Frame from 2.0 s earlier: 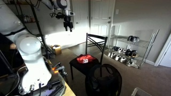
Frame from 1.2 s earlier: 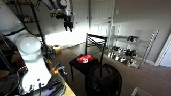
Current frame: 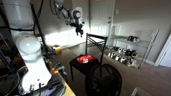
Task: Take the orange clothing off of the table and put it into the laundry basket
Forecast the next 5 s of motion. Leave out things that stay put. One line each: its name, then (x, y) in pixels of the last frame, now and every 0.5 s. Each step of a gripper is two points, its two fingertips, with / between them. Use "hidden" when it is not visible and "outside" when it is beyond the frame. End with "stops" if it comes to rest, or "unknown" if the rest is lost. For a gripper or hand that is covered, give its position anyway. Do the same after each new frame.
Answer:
gripper: (81, 38)/(78, 36) (86, 40)/(83, 38) (85, 42)/(82, 41) (84, 43)/(81, 41) (84, 43)/(81, 41) (84, 46)/(81, 44) (82, 50)/(79, 48) (85, 51)/(82, 48) (87, 52)/(85, 50) (88, 52)/(85, 50) (87, 56)/(84, 54)

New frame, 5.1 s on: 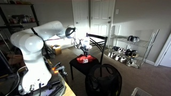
orange shirt with white number: (86, 59) (86, 59) (86, 59) (86, 58) (89, 56) (89, 57) (88, 58) (90, 58) (91, 57) (92, 56) (93, 56)
gripper: (87, 57)/(85, 55) (86, 60)/(84, 58) (85, 59)/(84, 58) (86, 58)/(85, 58) (90, 55)/(89, 54) (90, 56)/(90, 55) (86, 57)/(86, 56) (89, 55)/(89, 54) (90, 54)/(90, 53) (91, 51)/(91, 51) (92, 51)/(92, 50)

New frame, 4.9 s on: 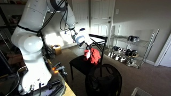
orange shirt with white number: (92, 56) (100, 54) (102, 57) (103, 57) (104, 58) (105, 58) (104, 59) (104, 60) (104, 64) (102, 75) (101, 81)
gripper: (91, 51)/(91, 51) (98, 48)/(99, 47) (102, 45)/(103, 45) (103, 45)/(104, 44) (105, 45)/(106, 44) (106, 45)/(106, 44) (105, 44)/(106, 44) (106, 45)/(107, 44) (104, 48)/(105, 47) (99, 51)/(102, 49) (92, 51)/(96, 47)

